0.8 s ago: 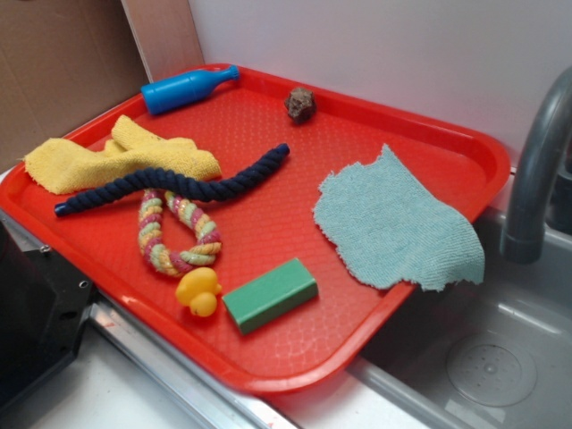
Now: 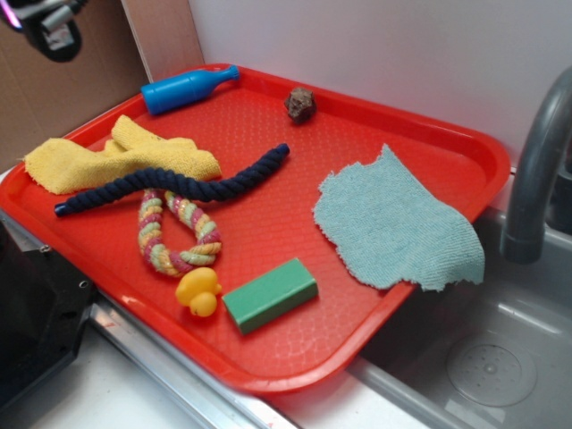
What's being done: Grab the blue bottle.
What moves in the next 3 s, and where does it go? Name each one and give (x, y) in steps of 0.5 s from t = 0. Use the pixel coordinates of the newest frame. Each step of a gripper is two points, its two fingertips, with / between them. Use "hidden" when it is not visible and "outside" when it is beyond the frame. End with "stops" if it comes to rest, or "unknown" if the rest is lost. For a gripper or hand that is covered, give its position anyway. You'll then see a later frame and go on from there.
blue plastic bottle: (186, 89) (186, 89) (188, 89) (188, 90) (188, 91) (202, 99) (208, 84)
robot's right gripper: (41, 33)/(76, 54) (107, 50)/(134, 81) (119, 54)/(140, 85) (135, 72)/(160, 95) (155, 88)/(182, 112) (182, 98)/(204, 120) (190, 83)/(216, 107)

